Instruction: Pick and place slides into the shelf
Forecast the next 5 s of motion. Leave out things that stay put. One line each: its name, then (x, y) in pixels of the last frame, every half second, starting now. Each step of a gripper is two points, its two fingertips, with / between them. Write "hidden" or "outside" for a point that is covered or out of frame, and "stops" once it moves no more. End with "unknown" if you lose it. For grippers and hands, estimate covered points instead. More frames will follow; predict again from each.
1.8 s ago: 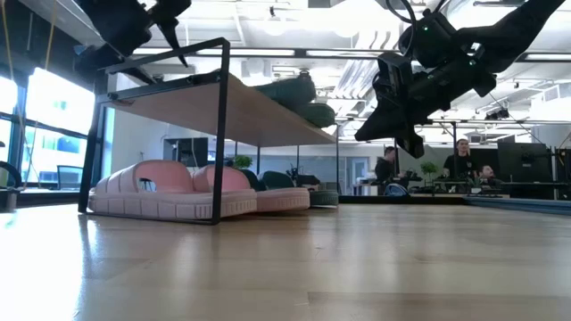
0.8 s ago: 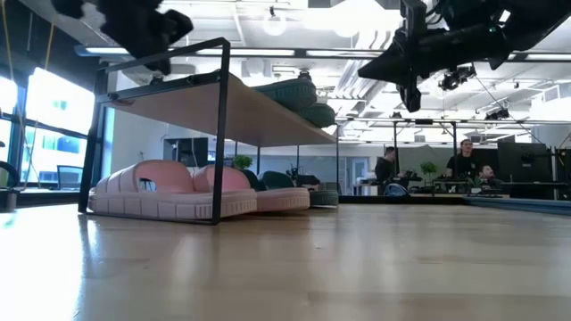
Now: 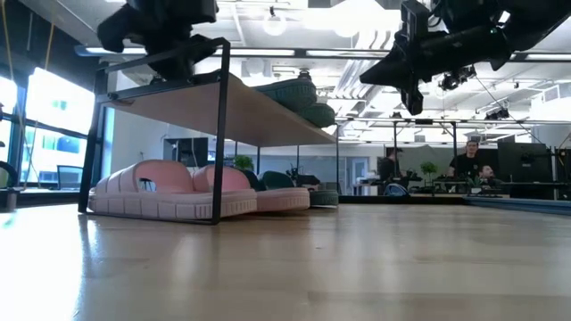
robot's left gripper: (194, 102)/(194, 102) (212, 97)/(211, 97) (209, 98)/(209, 98) (209, 63)/(209, 63) (185, 53)/(185, 53) stops
robot's right gripper: (359, 80)/(359, 80) (359, 80)/(359, 80) (358, 73)/(358, 73) (321, 50)/(321, 51) (285, 103)/(285, 101) (277, 105)/(277, 100) (273, 114)/(274, 109) (269, 107)/(270, 106) (270, 106)/(270, 106) (275, 104)/(275, 104) (276, 106)/(276, 105)

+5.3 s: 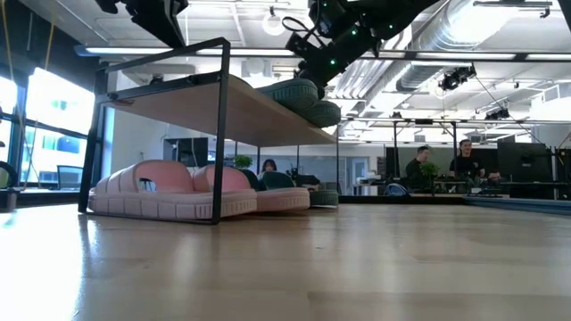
robot's left gripper: (186, 55)/(186, 55) (207, 39)/(207, 39) (230, 38)/(230, 38) (207, 109)/(207, 109) (178, 132)/(178, 132) (168, 145)/(168, 145) (167, 145)/(167, 145) (163, 129)/(163, 129) (91, 116)/(91, 116) (79, 168)/(79, 168) (84, 181)/(84, 181)
robot's right gripper: (276, 106)/(276, 104) (281, 98)/(282, 95) (316, 51)/(319, 53) (358, 74)/(359, 75) (358, 143)/(358, 143) (305, 193)/(305, 193) stops

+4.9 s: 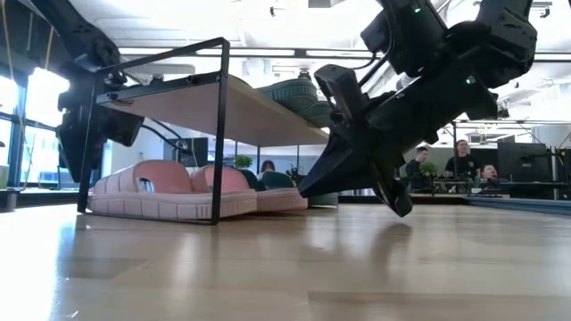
pink slide: (170, 193) (170, 193) (172, 193) (174, 193) (174, 193) (174, 193) (178, 193) (183, 193) stops
green slide: (259, 95) (259, 95) (262, 95) (265, 95) (264, 95) (264, 95) (267, 95) stops
robot's left gripper: (80, 181)/(80, 181) (104, 183)/(104, 183) (109, 184)/(109, 184) (119, 185)/(119, 185) (112, 187)/(112, 187) (84, 194)/(84, 194) (100, 203)/(100, 203) (103, 201)/(103, 201) (107, 177)/(107, 177) (154, 170)/(154, 170) (179, 172)/(179, 172)
robot's right gripper: (302, 193)/(302, 193) (305, 202)/(305, 202) (305, 203)/(305, 203) (303, 201)/(303, 201) (305, 204)/(305, 204) (308, 206)/(308, 206) (305, 203)/(305, 203) (309, 207)/(309, 207) (311, 208)/(311, 208) stops

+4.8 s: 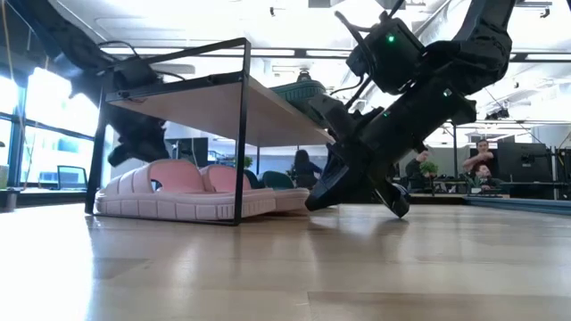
dark green slide: (255, 191) (255, 191) (255, 191) (255, 191) (255, 191) (255, 191) (257, 191) (260, 191) (263, 191) stops
robot's left gripper: (173, 169)/(173, 169) (180, 172)/(180, 172) (189, 164)/(189, 164) (205, 159)/(205, 159) (207, 165)/(207, 165) (200, 187)/(200, 187) (199, 195)/(199, 195) (202, 195)/(202, 195) (205, 194)/(205, 194) stops
robot's right gripper: (310, 211)/(310, 211) (335, 210)/(335, 210) (338, 203)/(338, 203) (365, 198)/(365, 198) (365, 187)/(365, 187) (371, 189)/(371, 189) (371, 191)/(371, 191) (369, 187)/(369, 187) (357, 181)/(357, 181) (361, 191)/(361, 191) (349, 200)/(349, 200)

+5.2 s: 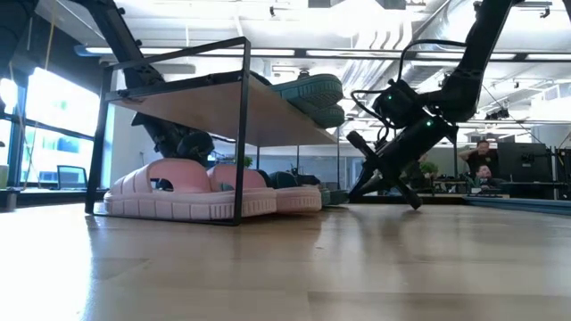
robot's left gripper: (207, 194)/(207, 194) (209, 192)/(209, 192) (206, 194)/(206, 194) (205, 194)/(205, 194) (205, 194)/(205, 194) (206, 193)/(206, 193) (206, 193)/(206, 193) (206, 193)/(206, 193) (203, 195)/(203, 195) (180, 172)/(180, 172) (126, 163)/(126, 163)
robot's right gripper: (349, 200)/(349, 200) (344, 199)/(344, 199) (369, 205)/(369, 205) (381, 161)/(381, 161) (335, 162)/(335, 162) (297, 198)/(297, 198) (309, 198)/(309, 198) (317, 202)/(317, 202) (316, 206)/(316, 206) (317, 209)/(317, 209) (319, 211)/(319, 211)

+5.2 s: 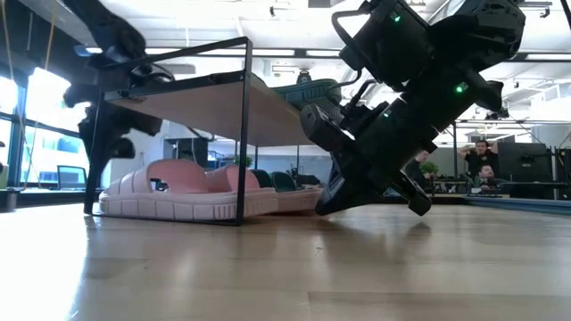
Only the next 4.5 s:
robot's left gripper: (98, 174)/(98, 174) (108, 179)/(108, 179) (111, 180)/(111, 180) (108, 193)/(108, 193) (115, 188)/(115, 188) (113, 188)/(113, 188) (114, 188)/(114, 188) (114, 188)/(114, 188) (114, 188)/(114, 188) (118, 184)/(118, 184)
robot's right gripper: (319, 211)/(319, 211) (319, 212)/(319, 212) (317, 211)/(317, 211) (315, 209)/(315, 209) (314, 207)/(314, 207) (350, 203)/(350, 203) (338, 199)/(338, 199) (324, 200)/(324, 200) (322, 202)/(322, 202) (333, 205)/(333, 205)

